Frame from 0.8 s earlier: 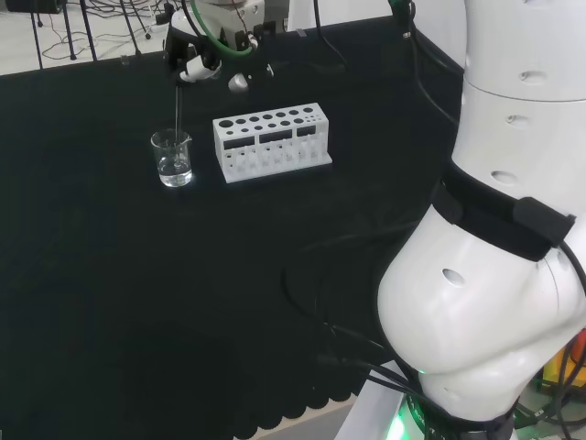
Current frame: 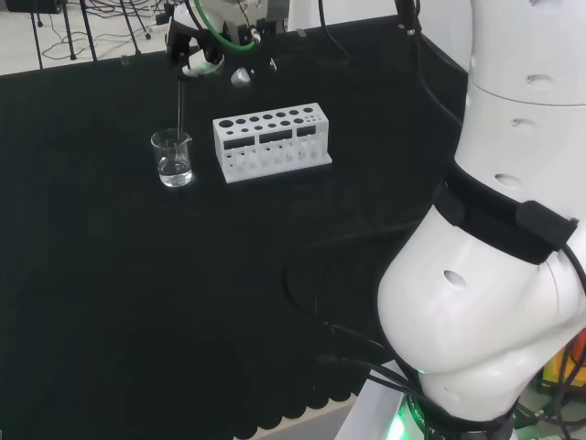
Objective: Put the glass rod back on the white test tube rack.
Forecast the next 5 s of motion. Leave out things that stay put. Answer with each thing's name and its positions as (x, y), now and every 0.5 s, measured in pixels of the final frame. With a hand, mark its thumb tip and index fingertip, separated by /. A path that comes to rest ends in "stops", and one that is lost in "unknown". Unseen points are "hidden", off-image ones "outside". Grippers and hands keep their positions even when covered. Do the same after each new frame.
glass rod: (180, 110) (179, 93) (201, 71) (227, 58) (245, 63) (245, 70) (247, 77) (244, 89) (244, 97) stops
robot hand: (186, 71)/(177, 68) (185, 49)/(175, 49) (208, 27)/(198, 27) (236, 15)/(226, 15) (254, 21)/(244, 21) (253, 28)/(244, 28) (255, 36)/(246, 35) (249, 50)/(240, 49) (251, 61)/(242, 58) (245, 60)/(236, 58) (243, 61)/(234, 59)

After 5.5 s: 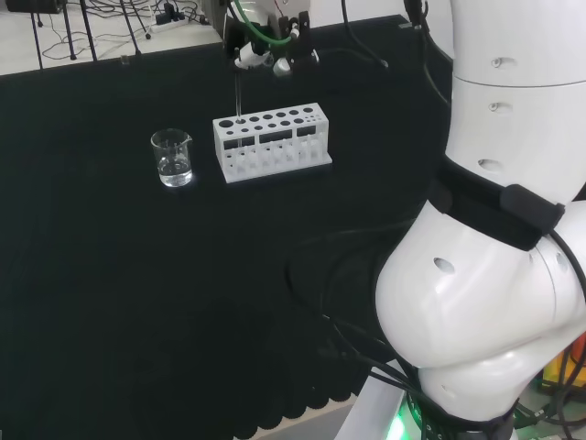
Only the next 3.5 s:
robot hand: (240, 62)/(232, 60) (236, 60)/(229, 58) (234, 59)/(227, 56) (233, 61)/(226, 57) (235, 65)/(228, 59) (236, 69)/(229, 60) (241, 67)/(227, 50) (249, 63)/(223, 33)

